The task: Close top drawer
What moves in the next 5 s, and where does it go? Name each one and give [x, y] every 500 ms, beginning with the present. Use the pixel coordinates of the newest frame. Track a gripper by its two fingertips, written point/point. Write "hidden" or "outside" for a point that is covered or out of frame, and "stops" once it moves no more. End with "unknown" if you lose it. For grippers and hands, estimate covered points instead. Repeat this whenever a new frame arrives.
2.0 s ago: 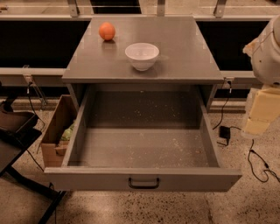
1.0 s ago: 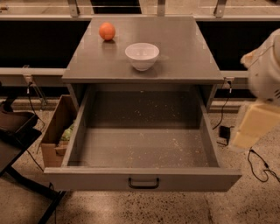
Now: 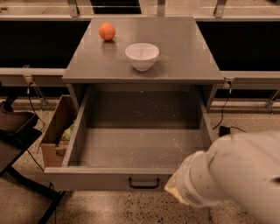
grey drawer with black handle: [143, 136] [143, 136] [143, 136] [143, 134] [143, 131] [144, 127] [143, 123] [143, 117] [143, 115] [143, 111] [143, 108]
white gripper with yellow fingers: [183, 202]/[165, 188] [168, 222]/[154, 216] [159, 222]/[146, 220] [153, 222]/[142, 216] [152, 215]/[140, 208] [150, 208]/[139, 201] [149, 204]/[138, 198] [152, 193]/[142, 188] [154, 185]/[145, 181] [156, 180]/[148, 175] [161, 170]/[153, 166]

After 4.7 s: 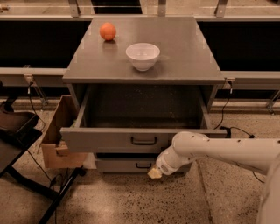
grey drawer with black handle: [143, 110] [143, 107] [143, 104] [143, 100] [143, 98] [143, 97] [143, 97] [143, 96] [143, 94] [143, 92] [143, 92]
white gripper with yellow fingers: [156, 178]/[148, 174] [163, 167]/[155, 162] [170, 155]/[162, 151] [177, 142]/[169, 137] [182, 133]/[174, 127] [181, 132]/[173, 126] [179, 132]/[172, 126] [173, 134]/[175, 123] [165, 138]/[178, 118] [162, 142]/[178, 115] [169, 146]/[185, 111]

